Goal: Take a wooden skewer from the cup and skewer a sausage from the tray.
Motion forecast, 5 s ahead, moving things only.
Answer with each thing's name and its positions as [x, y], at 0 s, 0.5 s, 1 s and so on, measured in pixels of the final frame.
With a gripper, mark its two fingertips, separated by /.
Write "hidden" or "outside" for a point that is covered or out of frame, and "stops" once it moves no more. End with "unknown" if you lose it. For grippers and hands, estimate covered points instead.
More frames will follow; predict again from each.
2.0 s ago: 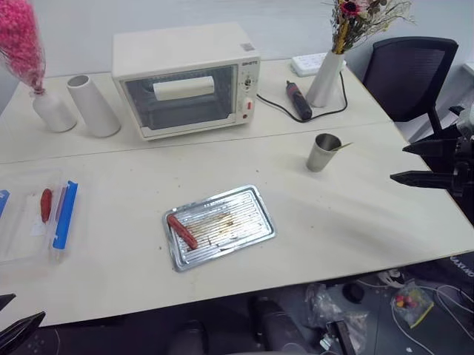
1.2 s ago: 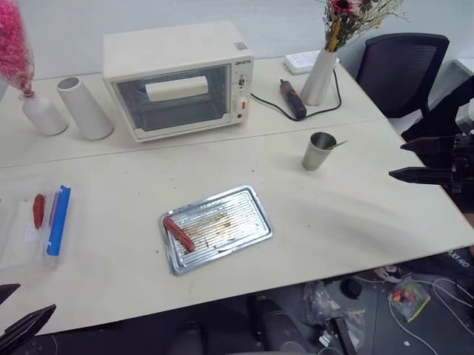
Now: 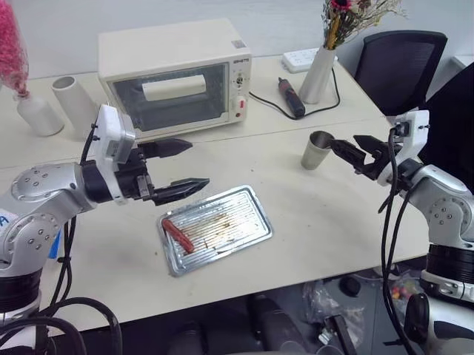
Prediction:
wooden skewer: [327, 148] [327, 148] [327, 147] [332, 151] [335, 141] [332, 143] [330, 142] [333, 120] [298, 106] [262, 109] [246, 110]
left gripper: [193, 145]/[210, 180] [196, 143]/[213, 177] [198, 143]/[215, 178] [199, 141]/[216, 177] [199, 141]/[216, 177] [200, 139]/[216, 176] [199, 139]/[216, 175] [199, 139]/[216, 175] [210, 127]/[230, 163] [218, 116]/[244, 151] [224, 111]/[245, 140]
right gripper: [353, 136]/[329, 141] [338, 138]/[330, 141] [335, 128]/[333, 130] [336, 132]/[334, 134] [355, 119]/[353, 122] [342, 133]/[340, 136] [338, 132]/[336, 135] [345, 104]/[343, 107] [320, 77]/[318, 80] [291, 77]/[289, 81] [277, 79]/[275, 84]

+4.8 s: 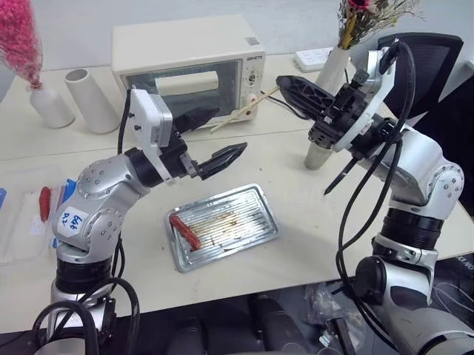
wooden skewer: [247, 108] [244, 113] [242, 117] [213, 122] [161, 146] [129, 166] [130, 164] [130, 159] [131, 155] [134, 154] [136, 154]
red sausage: [184, 231] [187, 231] [188, 231] [188, 231] [187, 230] [185, 231] [182, 231] [181, 231] [180, 230] [178, 230] [175, 228]
left gripper: [221, 109]/[247, 143] [229, 116]/[243, 134] [234, 119]/[239, 126] [204, 126]/[205, 129] [148, 150]/[149, 154] [113, 170]/[115, 173] [115, 166]/[117, 171] [114, 162]/[117, 166] [114, 158]/[117, 162] [118, 158]/[120, 162] [120, 157]/[122, 161]
right gripper: [278, 77]/[276, 81] [275, 83]/[274, 88] [274, 86]/[273, 90] [279, 86]/[281, 102] [257, 143]/[251, 170] [219, 214]/[204, 239] [198, 227]/[187, 245] [193, 232]/[183, 244] [191, 231]/[185, 243] [189, 230]/[186, 243] [179, 226]/[178, 237]

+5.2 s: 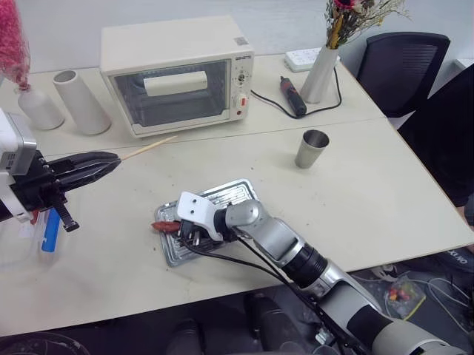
wooden skewer: [136, 153] [136, 154] [176, 188] [184, 203] [192, 203] [187, 197] [192, 195] [201, 193] [213, 193] [176, 190] [71, 181]
red sausage: [173, 226] [173, 226] [246, 196] [257, 187] [253, 188] [253, 189] [250, 188] [246, 189] [245, 190] [203, 185] [90, 166]
left gripper: [119, 156]/[121, 160] [120, 156]/[123, 160] [161, 187]/[162, 192] [167, 201]/[168, 207] [175, 201]/[176, 207] [170, 195]/[170, 201] [174, 194]/[175, 199] [183, 191]/[184, 196] [196, 190]/[197, 195] [160, 192]/[161, 196] [55, 193]/[58, 195]
right gripper: [174, 223]/[173, 233] [175, 222]/[173, 231] [249, 191]/[246, 201] [261, 182]/[258, 194] [258, 182]/[256, 195] [258, 183]/[255, 195] [256, 182]/[253, 195] [252, 182]/[249, 195] [245, 183]/[243, 199] [246, 172]/[247, 193] [267, 138]/[266, 166]

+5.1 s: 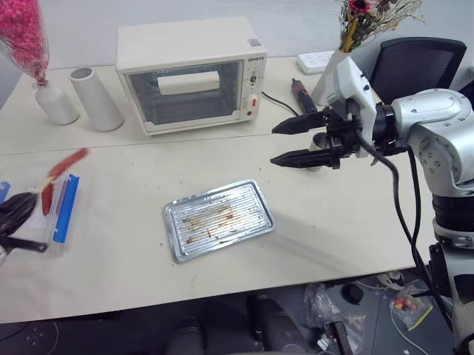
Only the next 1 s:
wooden skewer: [50, 179] [4, 213] [34, 234]
red sausage: [67, 163] [23, 193] [41, 203]
left gripper: [34, 193]/[37, 195] [0, 227]/[0, 231] outside
right gripper: [272, 132]/[270, 160] [270, 118]/[272, 158] [276, 117]/[277, 158]

